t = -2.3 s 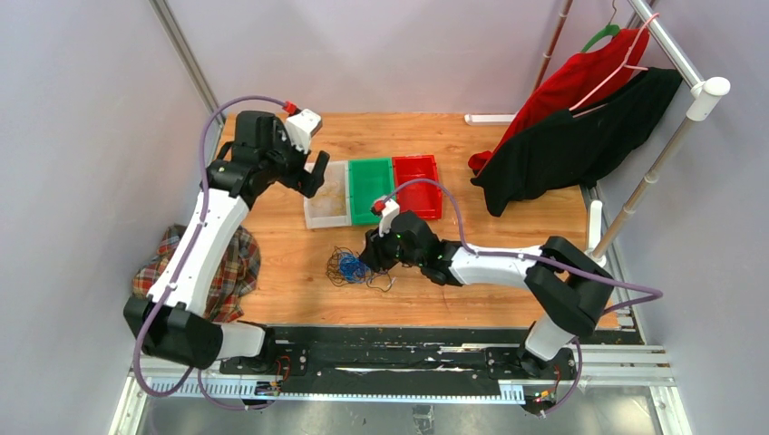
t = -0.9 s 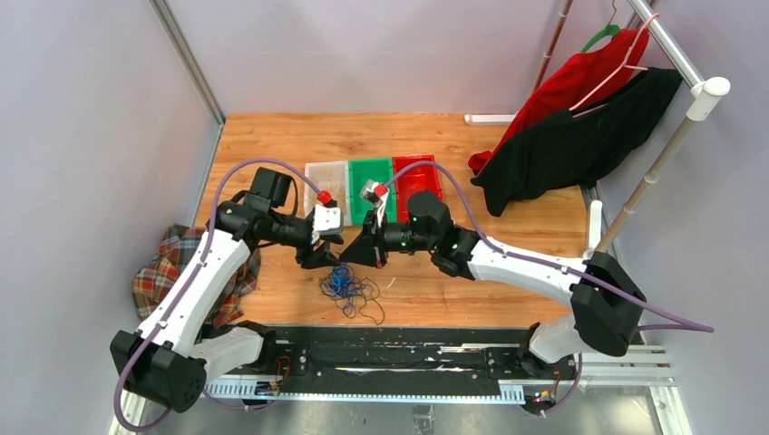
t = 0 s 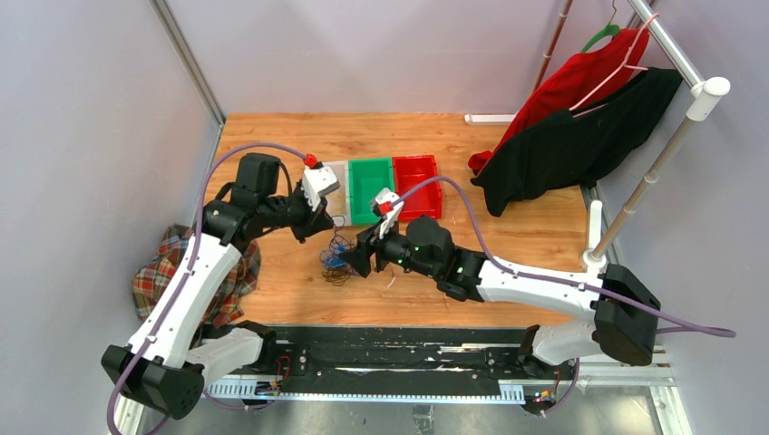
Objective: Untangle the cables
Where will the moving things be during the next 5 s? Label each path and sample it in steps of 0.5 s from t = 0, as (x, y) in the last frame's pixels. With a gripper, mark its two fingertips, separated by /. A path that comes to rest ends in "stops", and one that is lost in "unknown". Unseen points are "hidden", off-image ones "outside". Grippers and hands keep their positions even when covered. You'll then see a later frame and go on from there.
dark blue cable: (336, 251) (339, 246) (346, 236) (339, 207) (331, 177) (334, 161) (360, 172) (370, 177) (370, 190) (369, 200) (369, 201)
dark blue cable: (338, 261) (344, 259) (359, 262) (369, 265) (380, 269) (391, 266) (402, 250) (405, 249) (405, 252) (402, 253) (393, 249)
light blue cable: (335, 258) (340, 262) (355, 263) (365, 268) (374, 272) (382, 274) (384, 275) (387, 279) stops
light blue cable: (336, 260) (340, 265) (357, 266) (367, 271) (377, 276) (386, 279) (390, 279) (394, 284) stops
dark brown cable: (336, 268) (346, 265) (355, 270) (359, 268) (362, 265) (364, 263) (364, 264) stops
dark brown cable: (338, 272) (348, 269) (357, 273) stops
robot's left gripper: (334, 224)/(334, 224) (333, 215)/(333, 215) (331, 203)/(331, 203) (317, 167)/(317, 168) (277, 100)/(277, 100) (323, 125)/(323, 125) (354, 143)/(354, 143) (369, 150)/(369, 150) (365, 169)/(370, 175) (366, 161)/(379, 187) (385, 225)/(384, 254)
robot's right gripper: (340, 253)/(356, 236) (334, 229)/(346, 219) (345, 234)/(355, 227) (365, 258)/(372, 254) (378, 273)/(383, 271) (377, 258)/(391, 250) (398, 239)/(413, 233) (403, 242)/(415, 237) (408, 241)/(420, 236) (412, 228)/(414, 227) (399, 220)/(400, 219)

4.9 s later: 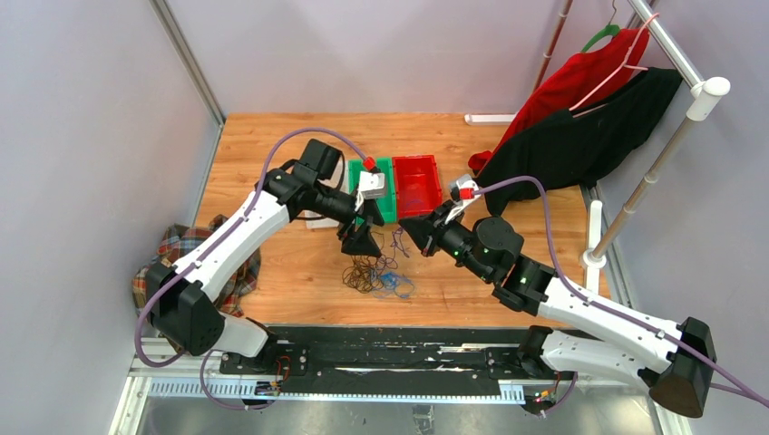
dark blue cable: (394, 249) (385, 248) (379, 250) (377, 229) (376, 207) (376, 185) (378, 171) (379, 181) (372, 194) stops
robot's left gripper: (383, 225)/(382, 254) (390, 225)/(390, 240) (389, 229)/(389, 229) (380, 197)/(380, 197) (380, 188)/(380, 188) (372, 162)/(372, 162) (379, 157)/(380, 158) (386, 156)/(386, 156) (374, 179)/(374, 179) (372, 190)/(372, 191) (365, 188)/(375, 199)
robot's right gripper: (400, 219)/(401, 219) (384, 218)/(385, 218) (389, 222)/(402, 211) (392, 246)/(406, 232) (362, 231)/(376, 218) (359, 250)/(368, 243) (388, 248)/(404, 240) (428, 239)/(446, 234) stops

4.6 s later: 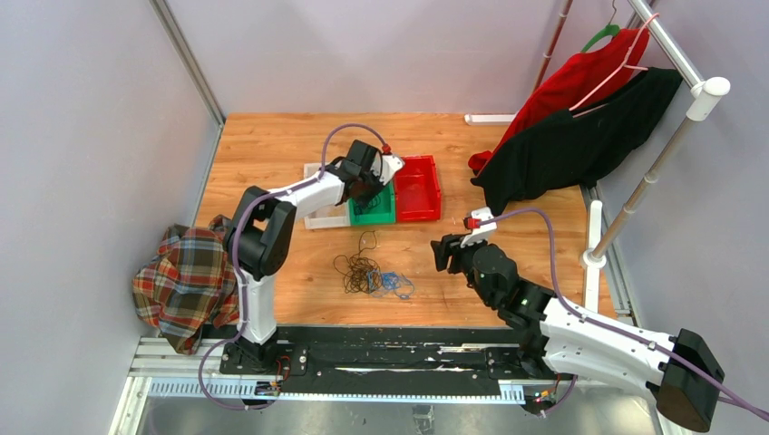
light blue cable: (388, 282) (388, 282) (387, 282) (387, 282) (387, 281) (387, 282) (387, 283) (386, 282) (379, 277) (378, 274) (373, 262)
light blue cable: (395, 285) (395, 285) (393, 285) (393, 285) (393, 285) (393, 286) (393, 287) (392, 286) (384, 283) (381, 281) (379, 271)
robot's left gripper: (368, 198)/(369, 198) (368, 181)/(379, 194) (360, 172)/(380, 197) (345, 188)/(365, 215) (358, 213)/(372, 240) (365, 226)/(374, 253) (358, 219)/(369, 250) (359, 221)/(369, 251) (372, 238)/(377, 262) (374, 253)/(374, 253) (374, 243)/(374, 243)
robot's right gripper: (433, 240)/(453, 235) (426, 244)/(449, 236) (402, 278)/(419, 264) (385, 277)/(391, 270) (387, 262)/(387, 261) (381, 273)/(391, 261) (381, 274)/(385, 269) (384, 264)/(384, 263) (378, 256)/(379, 256) (377, 257)/(377, 256) (370, 252)/(376, 246)

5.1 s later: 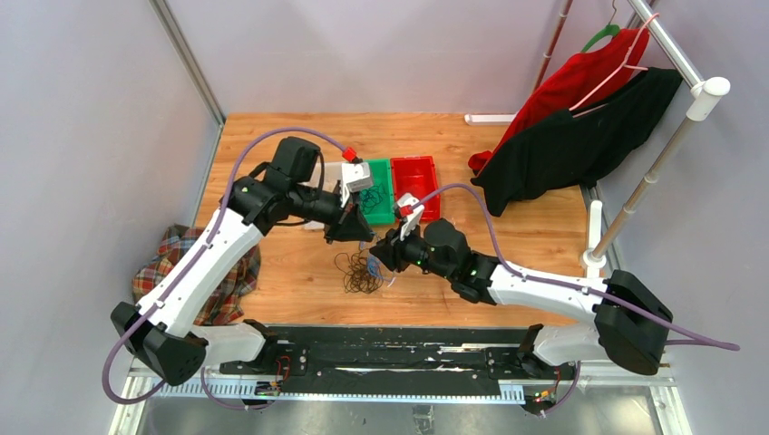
light blue cable: (371, 257) (382, 228) (370, 184) (305, 110) (339, 124) (354, 155) (368, 161) (374, 180) (383, 192) stops
light blue cable: (379, 268) (400, 268) (410, 267) (403, 273) (396, 283) stops
robot's left gripper: (373, 238)/(373, 238) (365, 201)/(365, 201) (342, 134)/(342, 134) (298, 62)/(298, 62) (309, 73)/(309, 73) (359, 122)/(359, 122) (365, 120)/(365, 120) (370, 155)/(370, 155) (373, 182)/(373, 182) (366, 190)/(372, 197) (369, 170)/(386, 190)
robot's right gripper: (370, 250)/(376, 245) (396, 273)/(401, 270) (401, 284)/(409, 280) (400, 286)/(409, 281) (400, 281)/(409, 276) (408, 263)/(420, 257) (412, 265)/(427, 258) (414, 265)/(430, 257) (414, 265)/(433, 256) (413, 270)/(432, 261) (412, 271)/(431, 262)

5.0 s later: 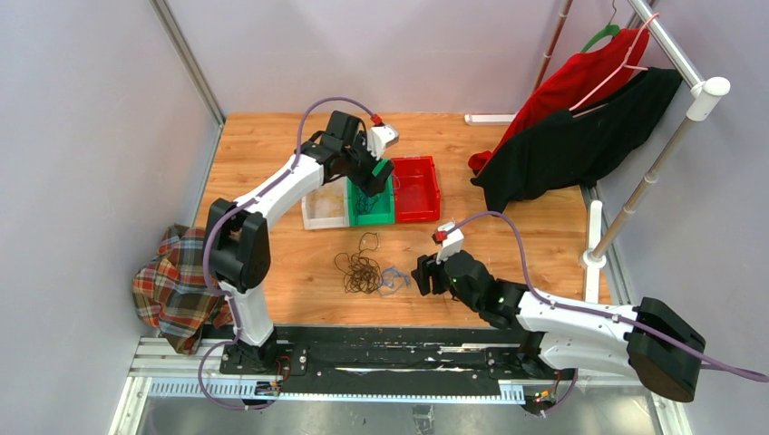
light blue cable: (395, 280) (395, 280) (395, 280) (395, 280) (395, 280) (394, 280) (394, 271) (405, 230) (397, 201) (385, 197) (374, 194)
robot's left gripper: (367, 170)/(384, 189) (381, 176)/(391, 192) (382, 175)/(387, 184) (377, 177)/(377, 177) (365, 189)/(365, 189) (371, 166)/(382, 179) (359, 164)/(378, 188) (349, 195)/(366, 220) (325, 181)/(348, 204) (284, 172)/(315, 189) (303, 204)/(326, 220)
robot's right gripper: (412, 271)/(431, 262) (413, 270)/(431, 261) (412, 269)/(429, 261) (416, 267)/(425, 262) (420, 267)/(427, 264) (410, 277)/(426, 267) (404, 281)/(404, 281) (418, 234)/(419, 233) (397, 187)/(398, 187) (367, 172)/(375, 167) (366, 214)/(383, 203)

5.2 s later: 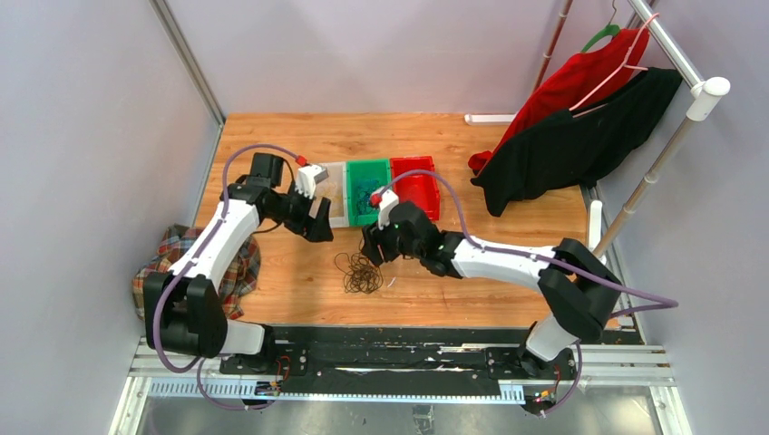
dark brown cable: (358, 267) (360, 268) (361, 267) (358, 262) (365, 263) (356, 259) (368, 251) (370, 215) (363, 170) (329, 133) (246, 72)
dark brown cable: (362, 276) (362, 277) (363, 278) (361, 273) (369, 276) (362, 269) (373, 274) (384, 279) (392, 280) stops
robot's left gripper: (313, 226)/(333, 238) (335, 252)/(344, 259) (346, 253)/(346, 253) (349, 239)/(349, 239) (355, 239)/(355, 239) (359, 236)/(359, 236) (361, 208)/(361, 209) (355, 161)/(355, 161) (322, 96)/(322, 96) (266, 35)/(266, 35) outside
robot's right gripper: (362, 250)/(377, 239) (371, 269)/(379, 264) (371, 267)/(378, 263) (363, 245)/(379, 233) (354, 247)/(371, 233) (351, 241)/(365, 231) (368, 255)/(377, 249) (392, 272)/(401, 268) (395, 276)/(405, 271) stops

